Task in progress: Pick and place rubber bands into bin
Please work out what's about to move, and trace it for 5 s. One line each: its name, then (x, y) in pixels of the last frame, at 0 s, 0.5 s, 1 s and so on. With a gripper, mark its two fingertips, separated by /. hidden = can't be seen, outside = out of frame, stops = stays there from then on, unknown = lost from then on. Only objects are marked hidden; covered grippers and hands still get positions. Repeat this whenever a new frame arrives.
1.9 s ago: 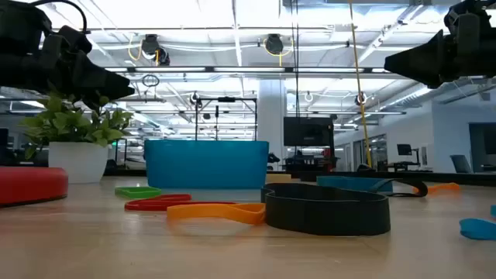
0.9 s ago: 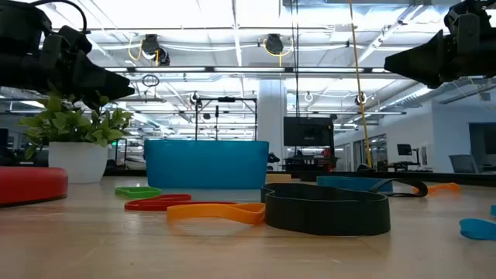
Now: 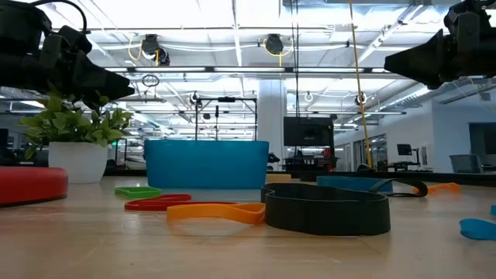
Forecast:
robot's left gripper: (134, 92)/(129, 84) (134, 92)/(129, 84) (134, 92)/(129, 84) (134, 92)/(129, 84) (134, 92)/(129, 84) (134, 92)/(129, 84) (136, 77)/(130, 66) (161, 76)/(158, 69) (182, 103)/(186, 102) (189, 117)/(194, 116) (200, 104)/(205, 99)
robot's right gripper: (387, 66)/(386, 71) (387, 59)/(386, 65) (387, 61)/(386, 67) (387, 74)/(386, 79) (387, 79)/(386, 83) (387, 77)/(386, 82) (387, 77)/(386, 81) (387, 76)/(386, 81) (387, 76)/(386, 81) (387, 77)/(386, 81) (386, 50)/(384, 54)

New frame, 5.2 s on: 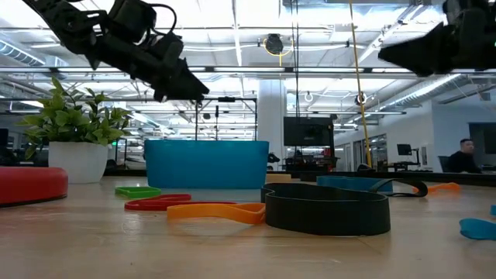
green rubber band: hidden hidden hidden hidden hidden hidden (278, 97) (268, 55) (229, 94) (220, 118) (221, 134)
robot's right gripper: (381, 55)/(378, 58) (335, 40)/(332, 42) (304, 118)/(299, 121) (302, 171)/(298, 170) (304, 195)/(300, 193) (301, 193)/(300, 193) (284, 112)/(284, 112) (267, 31)/(267, 31) (228, 90)/(228, 90) (228, 136)/(228, 136) (228, 134)/(228, 134)

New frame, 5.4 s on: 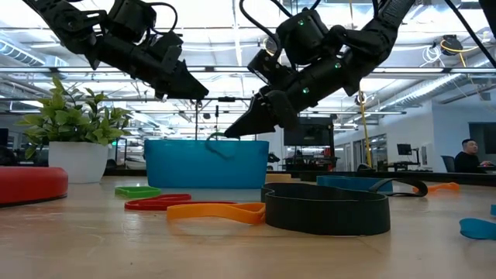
large blue rubber band: (354, 184) (354, 184) (354, 184) (354, 184) (354, 184) (354, 184) (351, 184) (348, 184) (315, 155) (286, 51) (247, 49)
robot's right gripper: (228, 134)/(228, 134) (228, 135)/(228, 133) (281, 108)/(279, 110) (312, 137)/(310, 139) (325, 159)/(325, 159) (328, 161)/(330, 160) (325, 185)/(327, 183) (332, 189)/(332, 188) (302, 138)/(302, 138) (276, 6)/(276, 6) (241, 25)/(241, 25)

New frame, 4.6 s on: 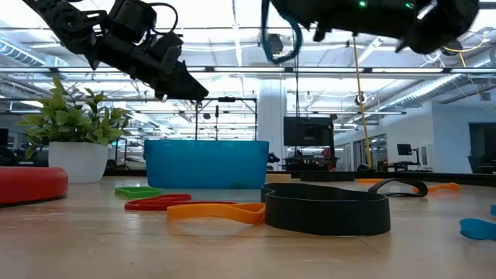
large blue rubber band: (281, 27) (239, 54) (242, 119) (239, 137) (239, 143) (240, 146) (240, 146) (243, 154) (246, 163) stops
robot's right gripper: (270, 1)/(270, 1) (237, 39)/(237, 39) (226, 112)/(226, 112) (226, 121)/(226, 121) (230, 134)/(230, 134) (230, 136)/(231, 136) (230, 135)/(231, 135) (229, 135)/(232, 135) (229, 111)/(231, 112) (281, 118)/(280, 119) (367, 171)/(357, 170)

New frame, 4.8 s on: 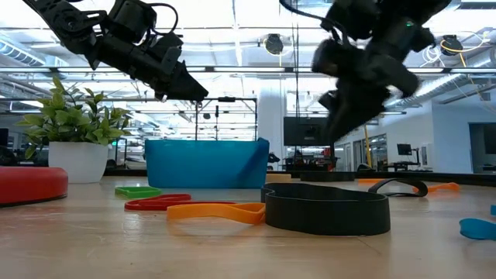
black rubber band: (398, 188) (400, 188) (403, 188) (407, 188) (407, 185) (289, 58) (252, 60) (236, 100) (226, 129) (228, 133) hidden
robot's right gripper: (332, 144)/(326, 144) (380, 178)/(370, 178) (401, 178)/(392, 181) (415, 188)/(406, 190) (402, 193)/(401, 193) (278, 62)/(278, 62) (251, 57)/(251, 57) (228, 127)/(228, 127) (227, 134)/(227, 133) stops

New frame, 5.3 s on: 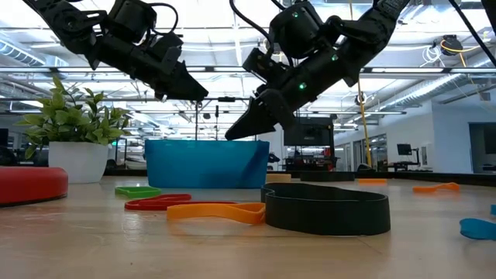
robot's left gripper: (203, 98)/(207, 94) (204, 96)/(208, 92) (204, 97)/(209, 90) (214, 65)/(209, 53) (212, 64)/(205, 51) (210, 84)/(197, 73) (208, 117)/(188, 107) (184, 139)/(168, 138) (188, 142)/(178, 141) (185, 142)/(175, 141) (199, 136)/(192, 136)
robot's right gripper: (229, 135)/(230, 133) (287, 117)/(285, 117) (324, 84)/(323, 87) (329, 80)/(327, 83) (329, 81)/(327, 83) (329, 82)/(327, 84) (329, 82)/(327, 84) (329, 82)/(327, 84) (329, 82)/(327, 84) (332, 90)/(330, 91) (332, 90)/(330, 91)

